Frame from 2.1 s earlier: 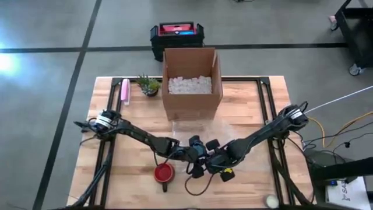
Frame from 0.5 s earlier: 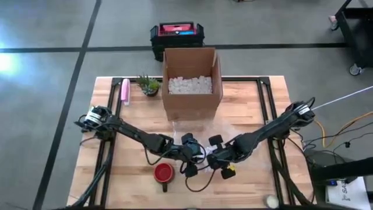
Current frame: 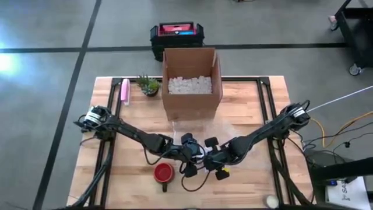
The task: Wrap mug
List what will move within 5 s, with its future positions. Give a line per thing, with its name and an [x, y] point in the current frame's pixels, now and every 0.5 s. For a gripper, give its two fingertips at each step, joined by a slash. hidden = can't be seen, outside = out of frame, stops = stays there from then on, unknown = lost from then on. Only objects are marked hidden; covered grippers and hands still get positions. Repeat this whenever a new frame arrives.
right gripper: [204, 164]/[202, 159] [205, 164]/[203, 159] [207, 161]/[205, 155] [210, 161]/[208, 154] [210, 161]/[208, 155] [207, 162]/[205, 157] [210, 161]/[208, 154] [214, 163]/[211, 154] [217, 164]/[214, 153] [216, 164]/[213, 154] [216, 165]/[213, 157]

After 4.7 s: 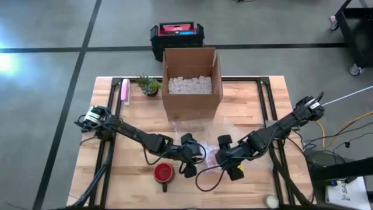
bubble-wrapped pink mug: [210, 157] [212, 157] [212, 147] [213, 136] [207, 106] [197, 82] [187, 60] [189, 70] [190, 80] [191, 83] [191, 83]
left gripper: [202, 160]/[201, 155] [202, 160]/[201, 155] [201, 159]/[201, 154] [201, 159]/[201, 154] [201, 155]/[200, 150] [196, 156]/[195, 151] stops
right gripper: [216, 164]/[213, 154] [216, 166]/[213, 159] [216, 157]/[214, 150] [217, 149]/[215, 142] [213, 120]/[212, 113] [200, 99]/[199, 92] [189, 75]/[190, 67] [188, 79]/[189, 72] [187, 83]/[189, 76] [188, 86]/[191, 77] [202, 71]/[205, 58]

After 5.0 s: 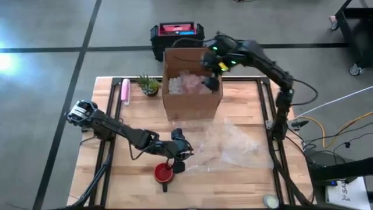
clear bubble wrap sheet: [223, 145] [223, 145] [223, 145] [221, 146] [218, 147] [215, 147] [213, 147] [211, 146] stops
left gripper: [194, 154]/[194, 149] [199, 153]/[198, 146] [196, 152]/[195, 144] [193, 152]/[192, 144] [188, 156]/[189, 147] [187, 156]/[189, 150] [189, 154]/[189, 151] [186, 151]/[187, 149] [185, 149]/[185, 147] [190, 155]/[189, 153] [189, 158]/[188, 156]
right gripper: [202, 71]/[205, 58] [224, 134]/[220, 120] [232, 157]/[229, 146] [233, 157]/[231, 148] [234, 154]/[233, 150] [230, 156]/[229, 153] [224, 159]/[224, 156] [224, 156]/[223, 154] [223, 155]/[222, 152] [222, 156]/[221, 154] [224, 153]/[224, 150]

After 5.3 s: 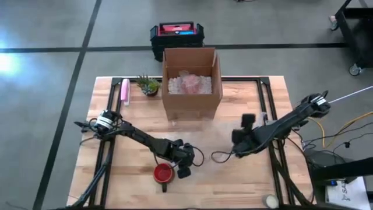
left gripper: [186, 161]/[186, 159] [190, 161]/[189, 159] [193, 162]/[193, 159] [191, 168]/[191, 166] [189, 168]/[188, 165] [187, 165]/[187, 163] [185, 162]/[185, 160] [183, 161]/[182, 159] [186, 160]/[185, 158] [181, 159]/[181, 157] [180, 156]/[179, 149]
right gripper: [234, 142]/[234, 139] [230, 143]/[230, 140] [226, 145]/[226, 142] [228, 142]/[228, 139] [230, 142]/[230, 140] [232, 145]/[232, 142] [234, 147]/[234, 144] [237, 158]/[237, 155] [234, 141]/[234, 138] [235, 154]/[235, 151] [234, 158]/[234, 154]

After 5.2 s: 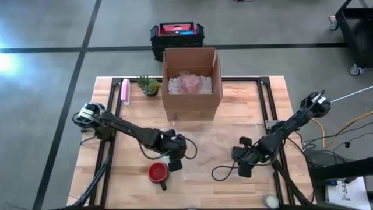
black and red mug: [159, 174] [159, 174] [159, 174] [159, 174] [157, 174] [157, 174] [161, 175] [182, 172] [182, 173] [183, 169] [190, 158]
clear bubble wrap sheet: [212, 151] [211, 152] [211, 152] [211, 152] [211, 152] [211, 152] [211, 152] [211, 152] [210, 153] [203, 154] [202, 154]
left gripper: [180, 155]/[179, 147] [170, 152]/[171, 143] [162, 164]/[165, 155] [156, 171]/[161, 164] [156, 170]/[159, 167] [157, 170]/[160, 167] [162, 170]/[163, 167] [182, 167]/[183, 164] [182, 167]/[184, 164] [183, 163]/[185, 160] [191, 152]/[193, 150]
right gripper: [234, 159]/[234, 155] [230, 160]/[230, 153] [227, 162]/[226, 155] [225, 163]/[225, 156] [225, 163]/[225, 156] [226, 162]/[225, 155] [228, 160]/[227, 153] [228, 160]/[227, 153] [215, 168]/[215, 162] [205, 173]/[203, 167] [227, 162]/[227, 159]

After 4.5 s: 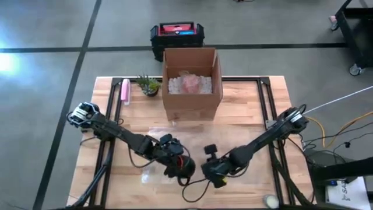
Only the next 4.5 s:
black and red mug: [184, 169] [191, 157] [196, 155] [199, 156] [202, 155] stops
clear bubble wrap sheet: [202, 154] [202, 154] [202, 154] [202, 154] [202, 154] [202, 154] [198, 154] [195, 154] [191, 154] [185, 155]
left gripper: [184, 163]/[185, 160] [192, 151]/[194, 149] [197, 149]/[199, 147] [198, 151]/[201, 143] [194, 149]/[197, 141] [181, 156]/[182, 147] [184, 155]/[184, 148] [187, 153]/[186, 148] [190, 152]/[189, 149] [193, 152]/[191, 148]
right gripper: [204, 173]/[202, 167] [229, 161]/[230, 158] [230, 162]/[230, 159] [231, 163]/[232, 160] [243, 157]/[244, 155] [242, 156]/[243, 154] [239, 154]/[239, 152] [235, 152]/[235, 149] [230, 152]/[230, 150] [218, 152]/[217, 148]

